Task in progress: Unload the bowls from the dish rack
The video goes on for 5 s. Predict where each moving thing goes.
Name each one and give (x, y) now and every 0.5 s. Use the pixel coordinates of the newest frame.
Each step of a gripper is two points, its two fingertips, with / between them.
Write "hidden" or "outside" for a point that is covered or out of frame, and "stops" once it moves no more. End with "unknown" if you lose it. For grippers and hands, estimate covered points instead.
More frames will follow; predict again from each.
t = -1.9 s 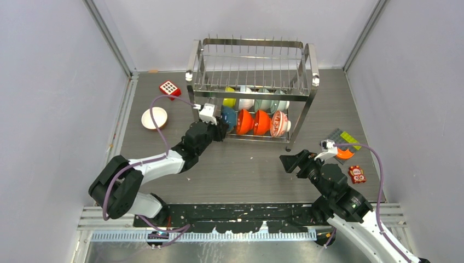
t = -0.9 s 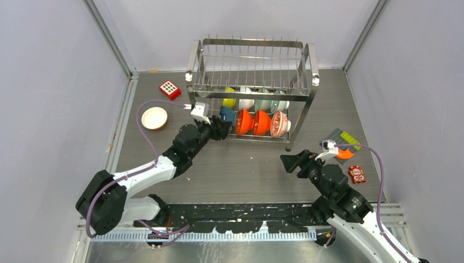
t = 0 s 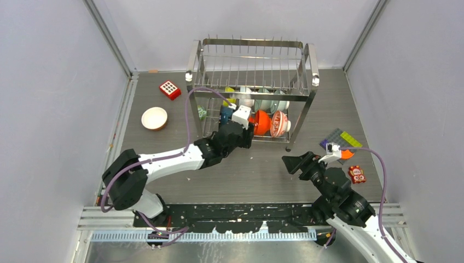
robot's left gripper: (243, 129)/(252, 133) (237, 124)/(248, 128) (240, 121)/(248, 124) (234, 130)/(242, 133) (236, 118)/(247, 122) (237, 121)/(247, 124) (238, 115)/(245, 117) (242, 115)/(246, 117) (244, 117)/(247, 118) (245, 117)/(247, 118) (248, 116)/(249, 116)
robot's right gripper: (283, 157)/(295, 160) (282, 158)/(295, 161) (282, 158)/(294, 161) (283, 156)/(295, 160) (288, 141)/(302, 146) (285, 134)/(299, 139) (287, 136)/(301, 140) (287, 137)/(300, 141) stops

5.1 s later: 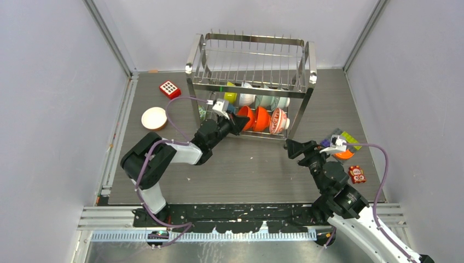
orange bowl: (245, 118) (242, 118) (240, 117) (237, 116) (231, 132) (225, 147) (220, 158) (219, 159) (220, 159) (222, 159) (230, 158)
robot's left gripper: (247, 116)/(248, 116) (245, 115)/(246, 115) (242, 106)/(243, 106) (242, 119)/(242, 119) (236, 154)/(236, 155) (222, 168)/(222, 169) (224, 175)/(224, 176) (223, 176)/(223, 177) (223, 175)/(223, 176) (223, 174)/(224, 177) (214, 157)/(222, 176)
robot's right gripper: (287, 140)/(300, 144) (288, 141)/(301, 145) (289, 142)/(302, 146) (291, 144)/(304, 148) (281, 150)/(295, 153) (261, 156)/(274, 157) (239, 154)/(254, 153) (228, 154)/(242, 151) (229, 159)/(239, 157) (231, 158)/(232, 158) (246, 152)/(246, 152)

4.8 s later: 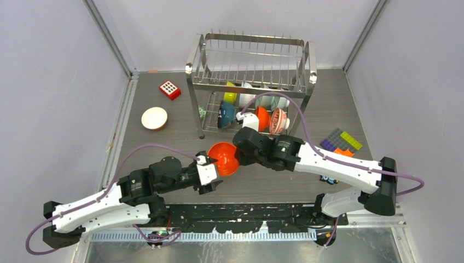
orange bowl: (223, 159) (244, 156) (248, 161) (239, 166) (235, 167) (230, 168) (229, 170) (227, 171) (221, 170) (201, 161) (181, 151)
robot's left gripper: (218, 161)/(223, 180) (207, 152)/(220, 169) (184, 159)/(208, 161) (178, 163)/(201, 163) (183, 164)/(207, 165) (194, 162)/(218, 162) (205, 165)/(218, 165) (214, 168)/(215, 169) (208, 168)/(209, 168) (184, 160)/(185, 160) (168, 159)/(169, 159)
robot's right gripper: (237, 155)/(238, 155) (258, 151)/(258, 151) (261, 157)/(262, 157) (253, 160)/(254, 160) (248, 162)/(249, 162) (244, 164)/(245, 163) (243, 165)/(244, 165) (241, 166)/(242, 166) (228, 167)/(249, 160) (251, 151)/(273, 146) (255, 155)/(276, 151)

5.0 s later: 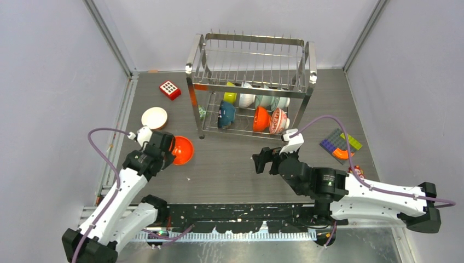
orange bowl: (180, 150) (176, 151) (171, 151) (158, 145) (152, 142) (150, 143) stops
robot's left gripper: (167, 159)/(168, 158) (165, 159)/(166, 159) (161, 162)/(161, 162) (153, 158)/(153, 157) (148, 155)/(148, 155) (146, 157)/(146, 156) (146, 158)/(146, 157) (145, 161)/(147, 156) (141, 162)/(145, 144) (140, 146)/(154, 128) (162, 137)/(184, 131)
robot's right gripper: (254, 155)/(276, 151) (253, 156)/(275, 151) (252, 156)/(274, 151) (256, 158)/(277, 153) (256, 159)/(277, 153) (256, 160)/(278, 154) (256, 160)/(277, 154) (255, 161)/(277, 155) (256, 160)/(277, 154) (253, 155)/(275, 149) (256, 143)/(281, 139)

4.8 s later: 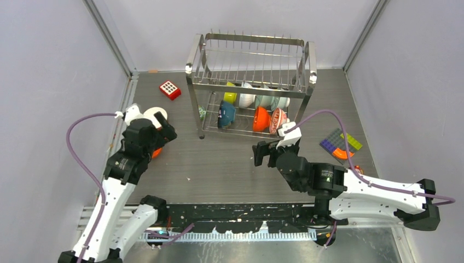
robot's left gripper: (151, 139)/(172, 128) (185, 140)/(207, 142) (192, 146)/(212, 149) (219, 147)/(237, 152) (233, 133)/(251, 136) (241, 124)/(261, 128) (243, 121)/(262, 124) (248, 121)/(265, 122) (249, 119)/(262, 120) (254, 118)/(264, 119) (256, 122)/(262, 123)
robot's right gripper: (254, 146)/(277, 140) (267, 143)/(292, 143) (280, 142)/(301, 149) (284, 139)/(303, 147) (280, 142)/(300, 146) (281, 143)/(301, 147) (285, 145)/(304, 148) (286, 147)/(305, 150) stops

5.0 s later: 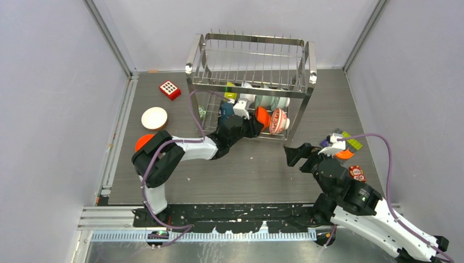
orange bowl: (262, 119) (262, 119) (262, 119) (257, 121) (256, 122) (259, 120) (260, 125) (243, 139) (220, 150) (207, 154) (207, 156)
robot's left gripper: (257, 122)/(262, 123) (260, 121)/(262, 121) (260, 122)/(262, 122) (263, 123)/(264, 123) (259, 122)/(260, 122) (262, 119)/(262, 119) (258, 125)/(258, 125) (249, 145)/(250, 146) (225, 158)/(226, 158) (218, 163)/(219, 164) (216, 166)/(217, 167)
robot's right gripper: (286, 149)/(305, 151) (286, 149)/(305, 151) (286, 149)/(305, 152) (286, 149)/(305, 152) (286, 149)/(305, 152) (286, 149)/(305, 152) (287, 149)/(306, 152) (287, 146)/(306, 148) (269, 148)/(288, 149) stops

